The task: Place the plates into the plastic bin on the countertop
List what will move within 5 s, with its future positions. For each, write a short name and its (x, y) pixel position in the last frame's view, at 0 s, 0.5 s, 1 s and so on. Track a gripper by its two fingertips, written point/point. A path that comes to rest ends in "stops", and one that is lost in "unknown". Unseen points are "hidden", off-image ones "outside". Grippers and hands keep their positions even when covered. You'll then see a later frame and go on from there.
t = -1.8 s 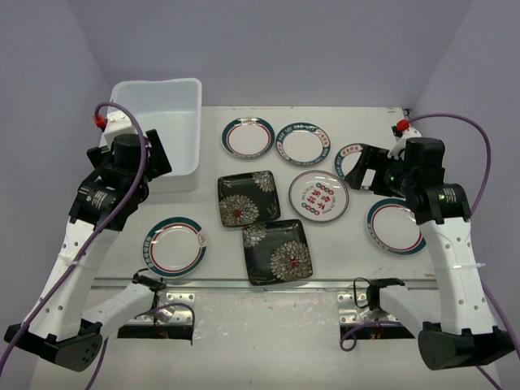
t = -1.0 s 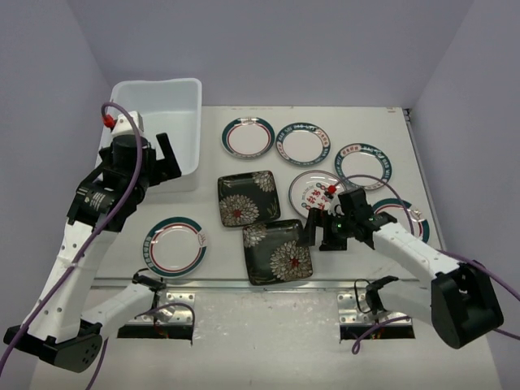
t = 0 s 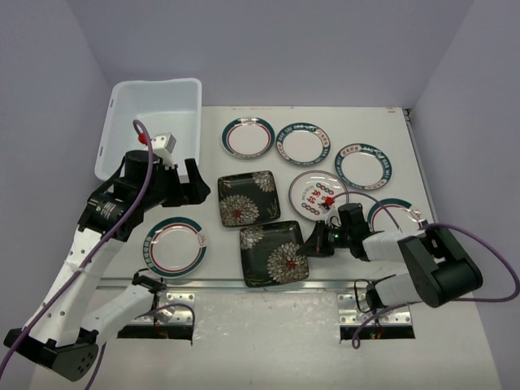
black square floral plate: (274, 253) (270, 222) (269, 204) (227, 157) (164, 120) (152, 119) (160, 120) (167, 125) stops
robot's left gripper: (179, 191)/(209, 191) (209, 205)/(231, 206) (240, 202)/(241, 202) (232, 176)/(232, 176) (148, 135)/(148, 134) (140, 135)/(140, 134) (153, 131)/(153, 129) (155, 135)/(153, 110) (146, 117)/(151, 88) (182, 149)/(203, 133) (195, 159)/(214, 149)
robot's right gripper: (297, 253)/(297, 253) (299, 220)/(299, 220) (293, 208)/(293, 208) (297, 177)/(308, 187) (309, 194)/(324, 206) (306, 191)/(319, 203) (302, 182)/(314, 194) (288, 190)/(304, 201) (274, 180)/(291, 185) (269, 186)/(279, 187) (269, 197)/(269, 197)

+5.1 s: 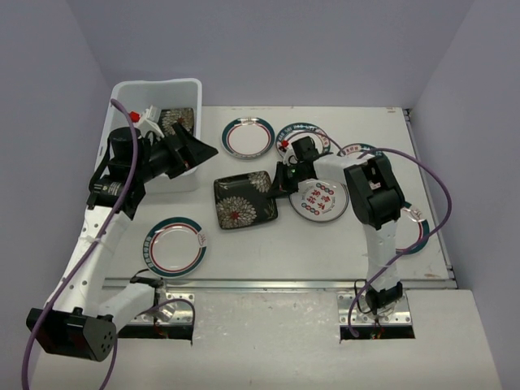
black square floral plate: (245, 200) (245, 185) (245, 171) (216, 153) (161, 132) (160, 121) (166, 121) (167, 123) stops
robot's left gripper: (196, 159)/(215, 151) (198, 164)/(219, 157) (215, 167)/(225, 163) (203, 151)/(203, 151) (138, 139)/(138, 138) (152, 135)/(152, 134) (160, 125)/(160, 122) (156, 131)/(156, 123) (154, 137)/(154, 112) (159, 139)/(159, 114) (162, 145)/(165, 121)
robot's right gripper: (268, 197)/(268, 197) (282, 176)/(282, 176) (274, 166)/(274, 166) (281, 146)/(292, 158) (296, 161)/(312, 174) (297, 165)/(313, 178) (297, 165)/(313, 178) (298, 167)/(313, 179) (298, 168)/(313, 180) (291, 173)/(307, 184) (290, 176)/(306, 186)

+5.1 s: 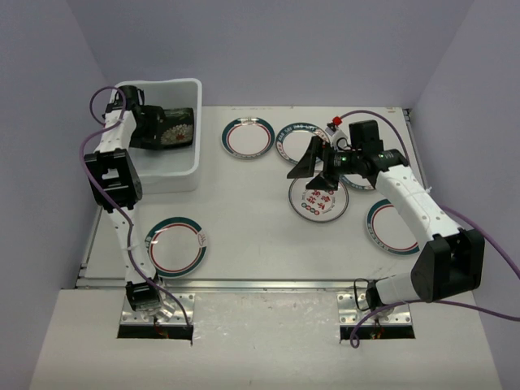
round plate with green and red rim: (175, 247) (175, 247) (175, 247) (175, 247) (223, 220) (258, 177) (254, 168) (265, 169) (262, 163) (239, 151) (180, 128)
robot's left gripper: (162, 146)/(166, 121) (153, 118)/(160, 92) (137, 151)/(157, 130) (135, 183)/(159, 162) (145, 179)/(170, 160) (197, 175)/(213, 165) (223, 167)/(230, 164) (210, 159)/(227, 149) (227, 166)/(238, 157) (222, 149)/(222, 148) (148, 134)/(148, 133)
robot's right gripper: (289, 176)/(305, 186) (268, 189)/(283, 195) (208, 244)/(222, 245) (202, 246)/(205, 247) (228, 235)/(228, 235) (287, 175)/(287, 175) (282, 170)/(282, 170) (294, 171)/(294, 171) (286, 162)/(286, 162) (277, 158)/(291, 170) (293, 181)/(311, 195)

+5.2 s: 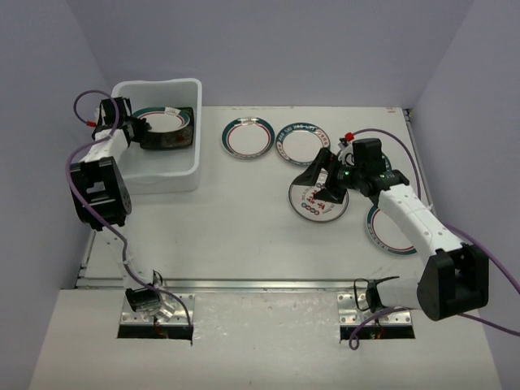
round plate with green and red rim: (161, 120) (163, 120) (168, 129) stops
white plate with red characters: (318, 196) (318, 196) (318, 196) (318, 196) (318, 196) (311, 193) (288, 183) (261, 172) (211, 147) (148, 119) (159, 124)
robot's left gripper: (149, 129)/(149, 128) (144, 125)/(152, 101) (153, 151)/(165, 129) (153, 131)/(168, 110) (194, 130)/(218, 118) (193, 144)/(217, 133) (214, 153)/(235, 144) (241, 169)/(243, 168) (188, 136)/(188, 135) (130, 123)/(130, 123) (143, 129)/(144, 128)
robot's right gripper: (295, 182)/(313, 196) (298, 188)/(318, 200) (309, 191)/(332, 204) (324, 206)/(345, 224) (326, 211)/(339, 231) (333, 216)/(333, 217) (313, 193)/(313, 193) (291, 177)/(291, 177) (291, 174)/(308, 185) (299, 188)/(317, 198) (301, 191)/(320, 201)

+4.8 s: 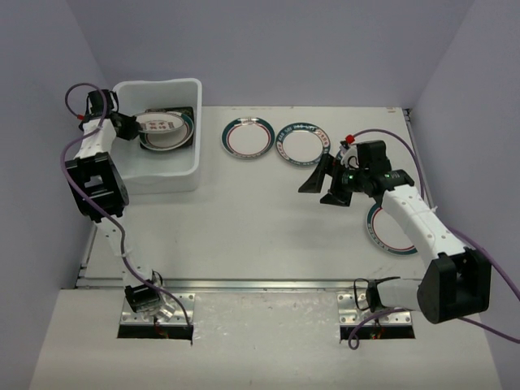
white plate with red characters: (157, 123) (162, 126) (163, 129) stops
round plate with lettered green rim: (302, 145) (302, 145) (302, 145) (302, 145) (302, 145) (302, 145) (302, 145) (304, 141) (284, 116) (261, 141) (240, 148)
robot's left gripper: (140, 130)/(141, 130) (143, 136)/(150, 114) (144, 140)/(157, 118) (149, 149)/(166, 131) (148, 135)/(166, 116) (144, 142)/(168, 123) (150, 159)/(176, 142) (152, 165)/(178, 150) (188, 150)/(209, 138) (216, 144)/(224, 141) (205, 134)/(205, 134)
robot's right gripper: (301, 190)/(319, 200) (301, 191)/(320, 202) (300, 188)/(319, 199) (298, 189)/(316, 199) (296, 188)/(313, 199) (297, 178)/(308, 198) (309, 153)/(309, 170) (310, 163)/(310, 163) (300, 132)/(300, 132) (282, 153)/(282, 153) (278, 149)/(290, 159)

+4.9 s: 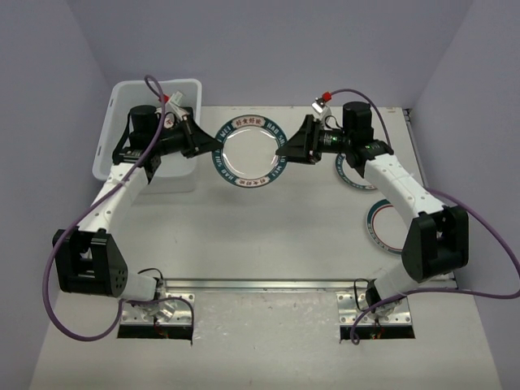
round plate with lettered green rim: (249, 151) (215, 140) (181, 129) (167, 126) stops
round plate with green and red rim: hidden hidden (248, 137) (248, 137) (248, 137) (248, 135) (256, 132) (252, 144) (206, 131) (163, 119) (158, 120)
robot's left gripper: (221, 144)/(221, 144) (140, 133)/(140, 133) (137, 129)/(138, 125) (144, 139)/(157, 117) (142, 111)/(163, 89) (145, 150)/(169, 131) (168, 155)/(192, 141) (224, 143)/(233, 139) (214, 130)/(214, 130) (126, 118)/(126, 118) (138, 127)/(146, 107)
robot's right gripper: (277, 153)/(282, 158) (299, 158)/(314, 172) (301, 174)/(317, 187) (299, 175)/(316, 189) (268, 161)/(283, 174) (267, 140)/(270, 144) (277, 140)/(277, 140) (276, 139)/(276, 139) (277, 143)/(293, 153) (298, 168)/(315, 180) (300, 173)/(316, 183)

